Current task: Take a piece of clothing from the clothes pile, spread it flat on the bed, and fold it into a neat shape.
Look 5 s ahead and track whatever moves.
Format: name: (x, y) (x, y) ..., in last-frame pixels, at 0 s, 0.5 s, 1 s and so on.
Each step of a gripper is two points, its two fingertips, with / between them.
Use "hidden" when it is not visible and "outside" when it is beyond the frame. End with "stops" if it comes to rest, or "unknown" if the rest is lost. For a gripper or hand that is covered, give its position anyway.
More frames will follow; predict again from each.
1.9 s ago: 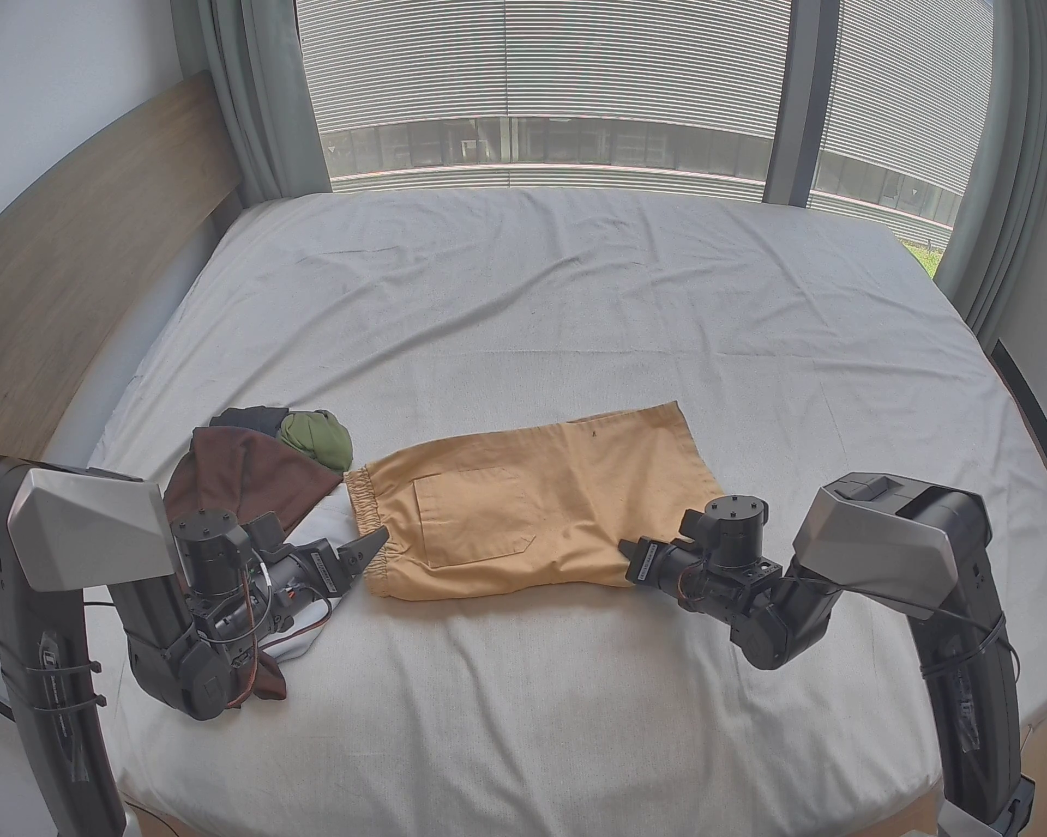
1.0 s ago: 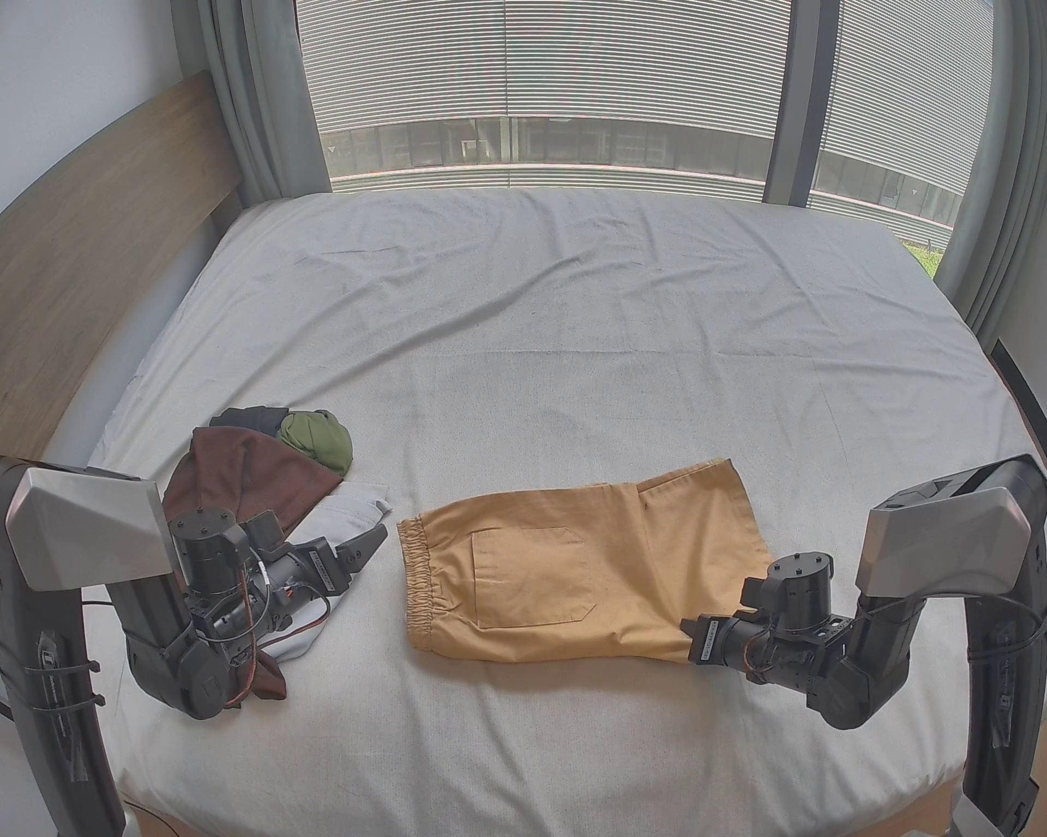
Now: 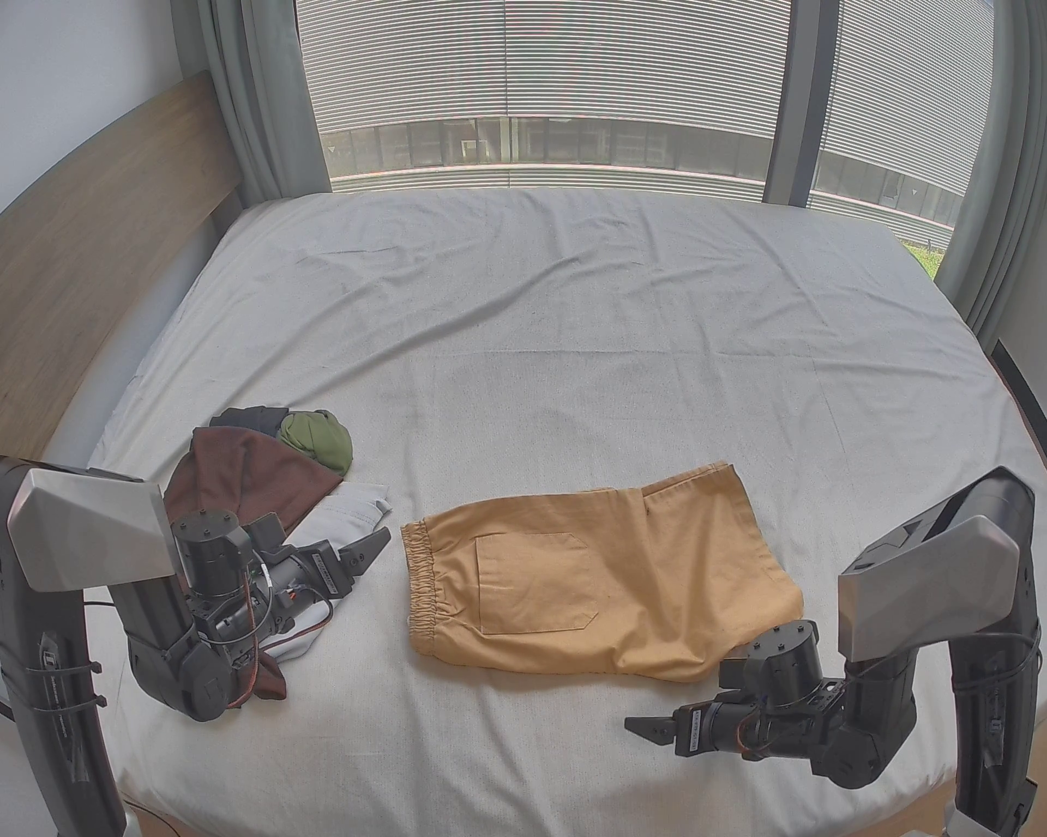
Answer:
robot's left gripper: (328, 541)/(385, 532) (345, 551)/(402, 539) (359, 560)/(415, 545) (385, 604)/(439, 585) (404, 627)/(457, 609) (424, 635)/(479, 619) (443, 615)/(491, 587) (429, 613)/(477, 584) (436, 599)/(441, 596) (400, 604)/(405, 602) (379, 618)/(414, 604)
robot's right gripper: (631, 714)/(694, 704) (575, 659)/(634, 645) (595, 533)/(647, 536) (623, 513)/(672, 520) (626, 507)/(675, 515) (630, 493)/(679, 501) (629, 491)/(677, 500) (624, 499)/(673, 506) (622, 501)/(671, 508) stops

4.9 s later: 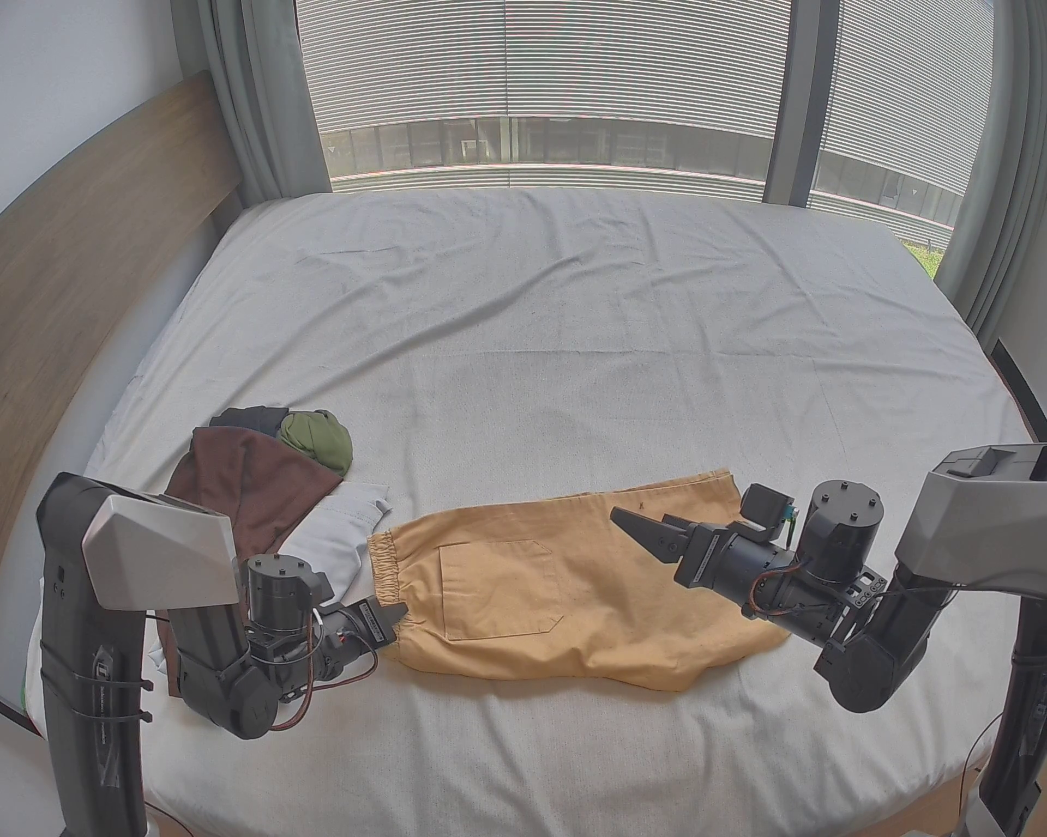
tan shorts: (582, 587) (582, 587) (582, 587) (582, 587) (564, 592) (567, 593) (575, 592) (584, 592) (607, 592) (620, 592) (627, 593)
robot's left gripper: (389, 611)/(403, 605) (371, 629)/(426, 607) (406, 611)/(459, 586) (411, 602)/(436, 589) (392, 593)/(398, 590) (349, 580)/(355, 577) (398, 567)/(404, 564) (460, 546)/(467, 544) (521, 525)/(528, 523) (564, 533)/(571, 531) (602, 536)/(610, 534)
robot's right gripper: (617, 507)/(667, 513) (617, 508)/(667, 514) (614, 510)/(664, 516) (613, 511)/(663, 517) (610, 520)/(661, 525) (608, 528)/(659, 532) (614, 524)/(664, 529) (643, 489)/(691, 499) (676, 448)/(720, 463) (688, 433)/(729, 449) (697, 424)/(738, 441)

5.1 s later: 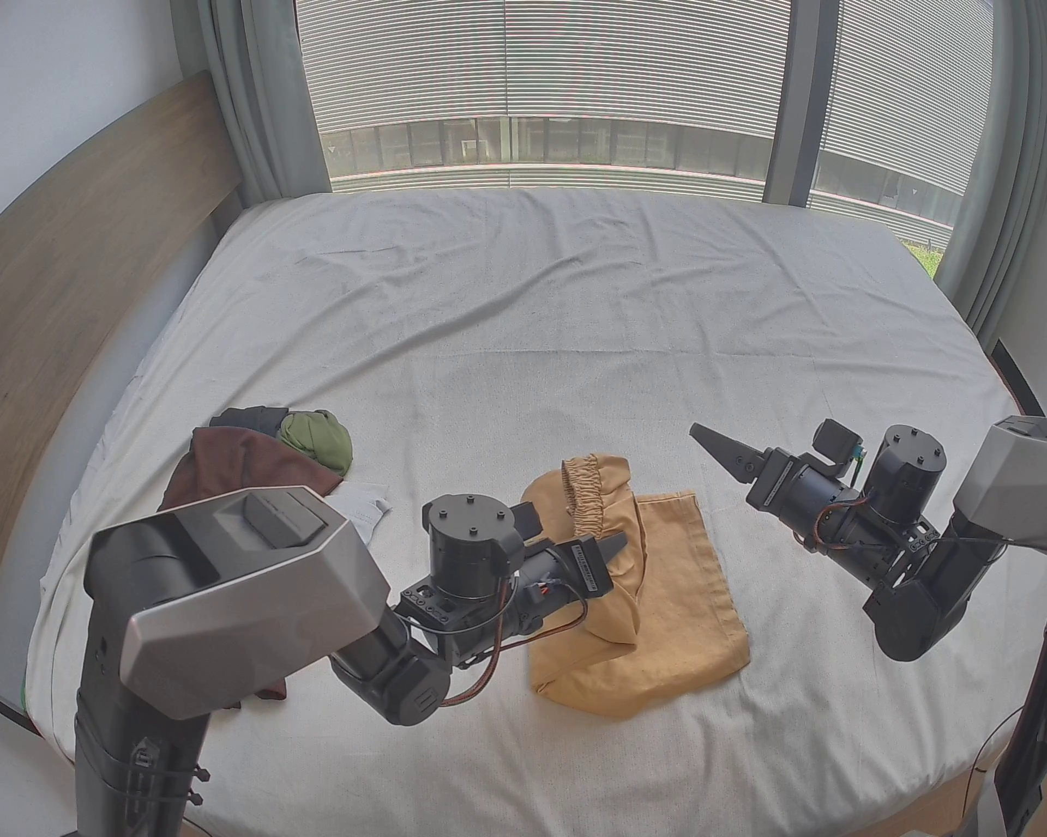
robot's left gripper: (613, 536)/(621, 534) (623, 543)/(630, 541) (628, 547)/(636, 546) (634, 551)/(642, 549) (613, 549)/(680, 534) (572, 556)/(639, 541) (467, 547)/(529, 532) (405, 537)/(460, 520) (400, 547)/(456, 532) (408, 556)/(464, 543) (417, 573)/(475, 561)
robot's right gripper: (698, 423)/(738, 441) (705, 417)/(745, 435) (705, 417)/(745, 435) (704, 419)/(744, 437) (706, 419)/(746, 437) (701, 436)/(742, 453) (675, 496)/(719, 508) (646, 544)/(692, 552) (663, 547)/(708, 556) (679, 562)/(725, 572) (717, 589)/(764, 596)

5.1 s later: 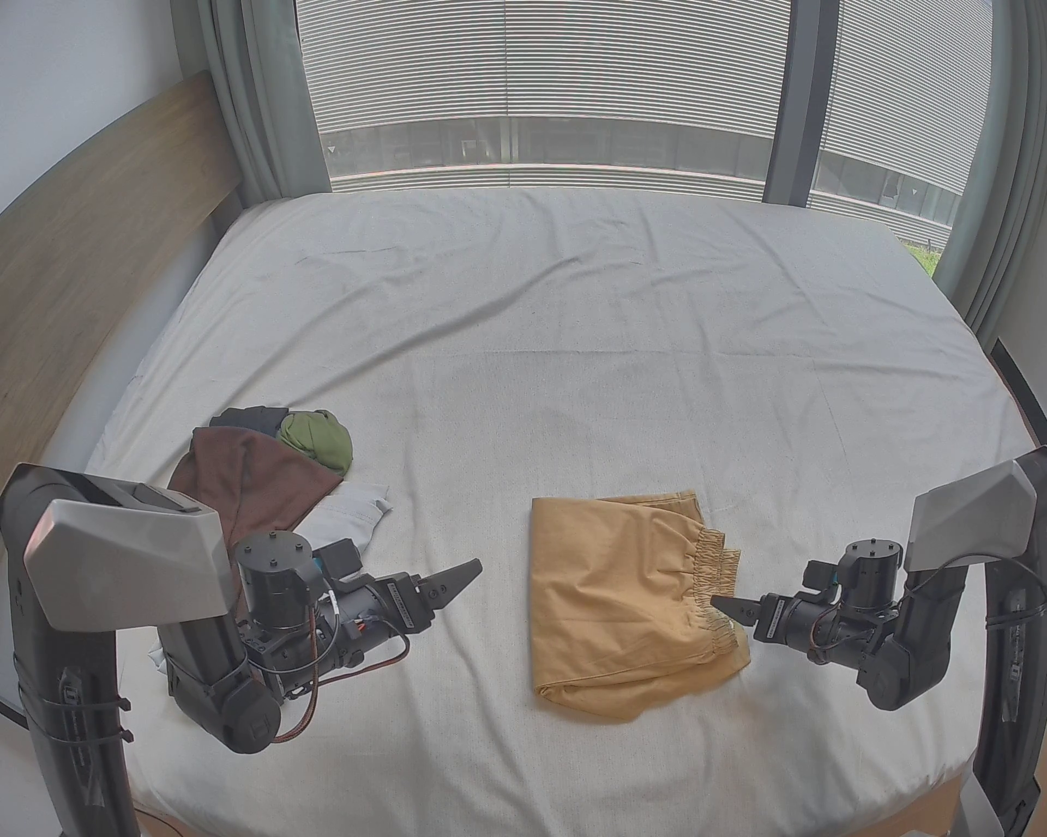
tan shorts: (633, 603) (633, 603) (633, 603) (628, 591) (619, 571) (610, 551) (598, 517) (580, 451) (559, 413) (542, 395) (537, 416)
robot's right gripper: (715, 594)/(762, 601) (690, 621)/(737, 630) (665, 623)/(712, 633) (678, 629)/(690, 632) (656, 593)/(665, 596) (645, 521)/(652, 525) (627, 468)/(635, 473) (608, 384)/(616, 391) (582, 344)/(590, 351) (560, 334)/(568, 340) (553, 381)/(561, 386)

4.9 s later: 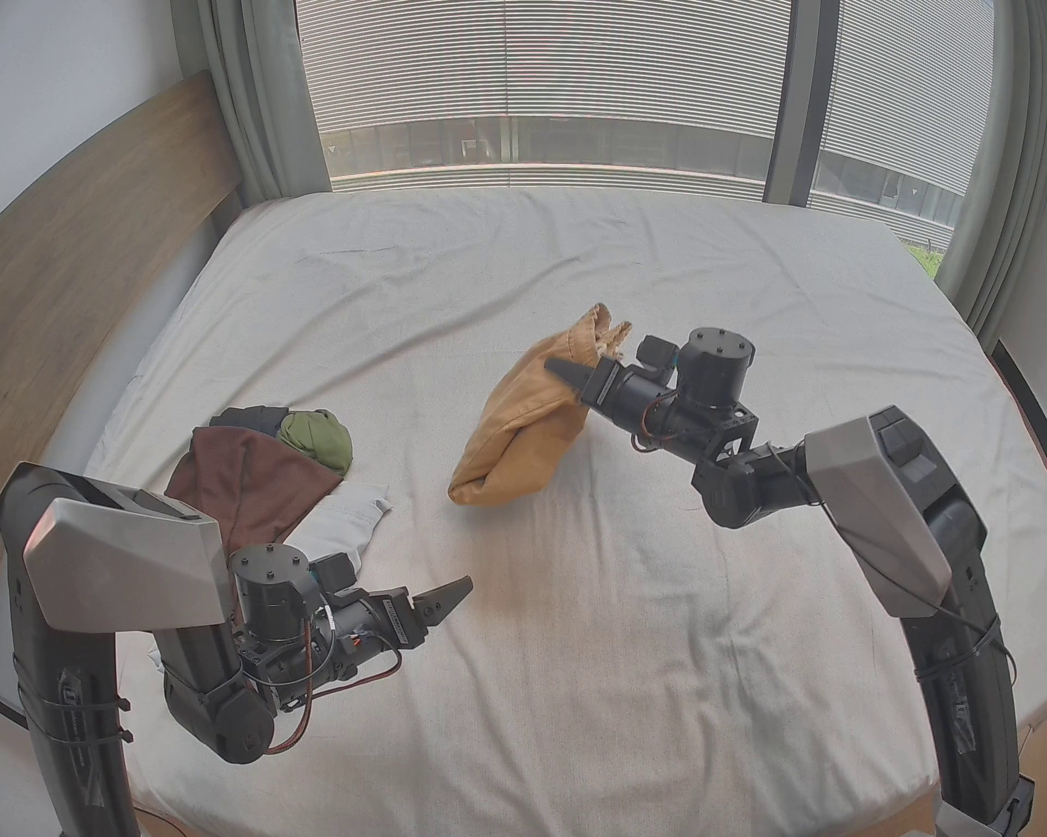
tan shorts: (533, 409) (550, 447) (565, 480) (569, 486) stops
robot's left gripper: (406, 588)/(467, 581) (405, 588)/(467, 581) (406, 585)/(468, 578) (406, 583)/(468, 576) (406, 579)/(467, 572) (404, 578)/(466, 571) (404, 582)/(465, 574) (402, 575)/(463, 567) (359, 495)/(419, 483) (224, 470)/(268, 470) (126, 575)/(162, 604)
robot's right gripper: (551, 357)/(559, 363) (584, 454)/(592, 458) (602, 469)/(624, 476) (585, 542)/(631, 547) (527, 517)/(576, 519) (537, 443)/(581, 454) (563, 506)/(607, 515) (573, 501)/(617, 510) (632, 394)/(676, 408) (871, 357)/(889, 356) outside/(1034, 455)

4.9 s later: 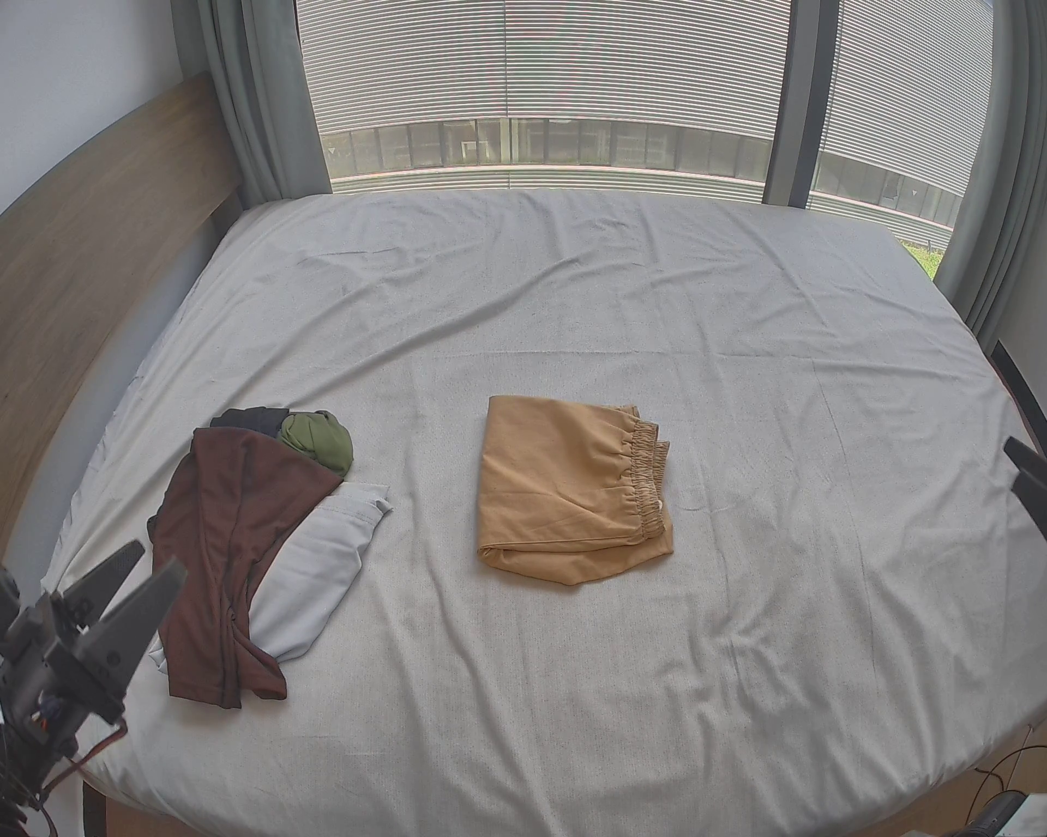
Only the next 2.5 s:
robot's left gripper: (137, 535)/(173, 556) (70, 653)/(104, 705) (56, 683)/(120, 741) (59, 699)/(130, 755) (46, 699)/(120, 742) (46, 700)/(121, 743)
robot's right gripper: (1024, 464)/(1013, 433) outside (1040, 642)/outside (1021, 658)/outside (1012, 673)/outside (994, 691)/(1046, 658)

